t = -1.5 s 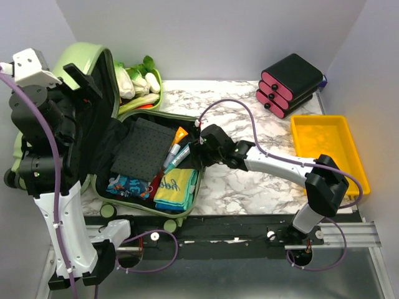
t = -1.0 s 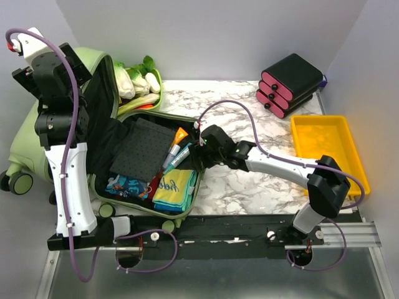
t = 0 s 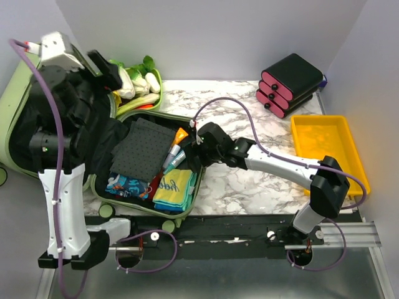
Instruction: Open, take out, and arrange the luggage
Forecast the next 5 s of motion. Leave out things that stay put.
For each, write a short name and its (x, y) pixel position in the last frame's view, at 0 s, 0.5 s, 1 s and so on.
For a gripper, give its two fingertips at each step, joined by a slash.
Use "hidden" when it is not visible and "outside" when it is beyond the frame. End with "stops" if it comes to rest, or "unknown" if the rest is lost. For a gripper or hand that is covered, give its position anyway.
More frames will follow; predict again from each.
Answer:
yellow plastic tray: (329, 155) (329, 155) (329, 155) (329, 155) (329, 155) (329, 155) (329, 155) (329, 155) (319, 157) (302, 160) (286, 163)
robot's left gripper: (88, 73)/(115, 64) (149, 112)/(171, 113) (192, 161)/(209, 164) (204, 154)/(209, 155) (200, 142)/(209, 143) (198, 128)/(217, 130) (190, 125)/(211, 127) (188, 128)/(208, 130) (188, 127)/(208, 129) (184, 133)/(204, 135) (167, 138)/(188, 137)
robot's right gripper: (187, 166)/(204, 155) (220, 116)/(240, 114) (282, 100)/(303, 105) (287, 82)/(307, 85) (298, 59)/(318, 61) (301, 67)/(319, 70) (299, 68)/(316, 70) (303, 66)/(321, 69) (303, 105)/(322, 110) (286, 149)/(294, 152) (252, 157)/(256, 158)

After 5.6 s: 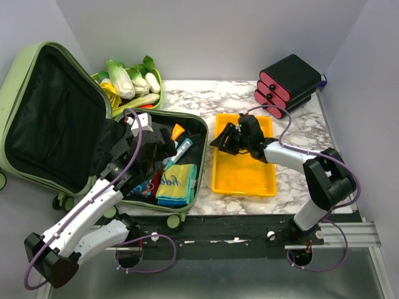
dark gray dotted garment: (141, 148) (141, 148) (141, 148) (141, 148) (141, 148) (141, 148) (143, 147) (144, 144) (147, 142) (150, 143) (151, 143)
robot's left gripper: (152, 147)/(173, 142) (149, 153)/(170, 147) (120, 170)/(135, 153) (118, 173)/(127, 160) (124, 163)/(124, 163) (122, 162)/(122, 162) (122, 162)/(122, 162) (125, 160)/(125, 160) (134, 157)/(134, 157) (135, 159)/(140, 154) (133, 164)/(140, 156)
robot's right gripper: (211, 144)/(218, 148) (226, 118)/(242, 123) (225, 133)/(241, 132) (169, 135)/(183, 125) (154, 132)/(168, 125) (154, 136)/(168, 131) (161, 136)/(161, 136) (161, 121)/(161, 121) (167, 121)/(167, 121) stops

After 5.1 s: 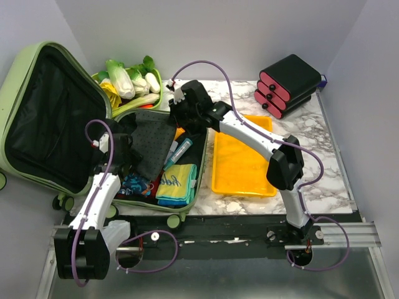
dark gray dotted garment: (152, 143) (156, 143) (156, 143) (163, 145) (185, 146) (212, 148) (234, 149) (241, 151) (244, 153) stops
robot's left gripper: (134, 163)/(140, 156) (133, 149)/(140, 142) (133, 154)/(141, 145) (141, 153)/(141, 153) (175, 165)/(175, 165) (206, 164)/(206, 164) (237, 158)/(237, 158) (247, 160)/(248, 160) (238, 155)/(260, 151) (188, 150)/(209, 142) (168, 162)/(188, 153)
robot's right gripper: (169, 122)/(169, 122) (176, 129)/(176, 129) (175, 129)/(175, 129) (181, 127)/(181, 127) (208, 134)/(208, 134) (233, 131)/(233, 131) (253, 124)/(253, 124) (261, 132)/(261, 132) (256, 122)/(272, 117) (249, 158)/(269, 153) (241, 169)/(259, 162)

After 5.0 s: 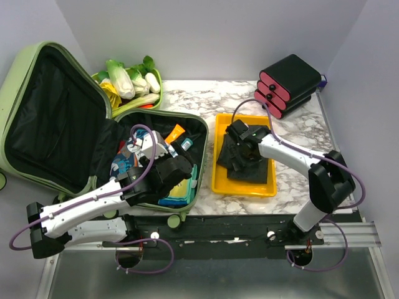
blue patterned garment: (138, 163) (138, 163) (138, 163) (138, 163) (138, 163) (138, 163) (138, 162) (141, 150) (155, 142) (184, 141) (222, 144)
robot's left gripper: (167, 163)/(187, 153) (156, 165)/(175, 154) (152, 170)/(170, 159) (140, 169)/(159, 156) (126, 176)/(140, 158) (121, 189)/(132, 172) (128, 181)/(129, 179) (132, 169)/(132, 169) (150, 155)/(150, 155) (184, 156)/(184, 156) (227, 158)/(227, 158)
robot's right gripper: (241, 167)/(260, 160) (229, 156)/(248, 150) (226, 167)/(243, 160) (224, 142)/(243, 135) (167, 126)/(180, 117) (150, 140)/(164, 134) (146, 150)/(155, 147) (148, 141)/(148, 141) (148, 126)/(148, 126) (189, 127)/(189, 127) (229, 130)/(229, 130)

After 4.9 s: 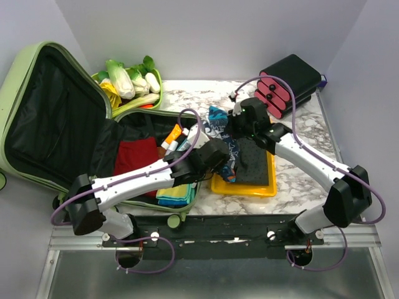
blue patterned garment: (220, 144) (237, 146) (244, 151) (244, 153) (243, 155) (243, 156) (243, 159) stops
robot's left gripper: (225, 158)/(225, 158) (242, 161)/(242, 161) (255, 164)/(255, 164) (245, 171)/(259, 165) (236, 171)/(258, 166) (174, 169)/(194, 159) (153, 173)/(170, 159) (141, 171)/(158, 157) (130, 155)/(147, 142) (140, 135)/(157, 133) (140, 144)/(154, 143)
robot's right gripper: (226, 129)/(226, 129) (243, 131)/(243, 131) (249, 135)/(249, 135) (243, 141)/(255, 138) (245, 130)/(264, 127) (236, 163)/(248, 159) (238, 185)/(245, 183) (230, 174)/(246, 168) (194, 149)/(205, 143) (209, 162)/(223, 156) (226, 170)/(243, 164)

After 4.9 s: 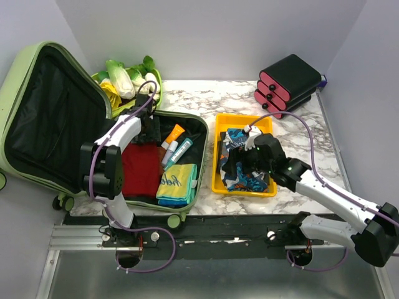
red folded garment: (136, 168) (136, 168) (136, 168) (139, 165) (157, 151) (193, 128) (229, 144) (241, 157) (243, 157) stops
robot's left gripper: (141, 144)/(156, 143) (141, 146)/(151, 145) (146, 142)/(146, 142) (145, 139)/(145, 139) (161, 123)/(161, 123) (187, 103)/(187, 103) (230, 121)/(230, 121) (250, 137)/(250, 137) (253, 135)/(253, 135) (244, 129)/(260, 132) (222, 112)/(245, 114)
robot's right gripper: (223, 168)/(239, 161) (230, 171)/(247, 165) (232, 170)/(249, 163) (235, 170)/(252, 164) (244, 166)/(263, 161) (261, 160)/(282, 158) (296, 155)/(317, 162) (302, 156)/(323, 164) (303, 156)/(323, 165) (299, 156)/(321, 165) (265, 158)/(287, 160)

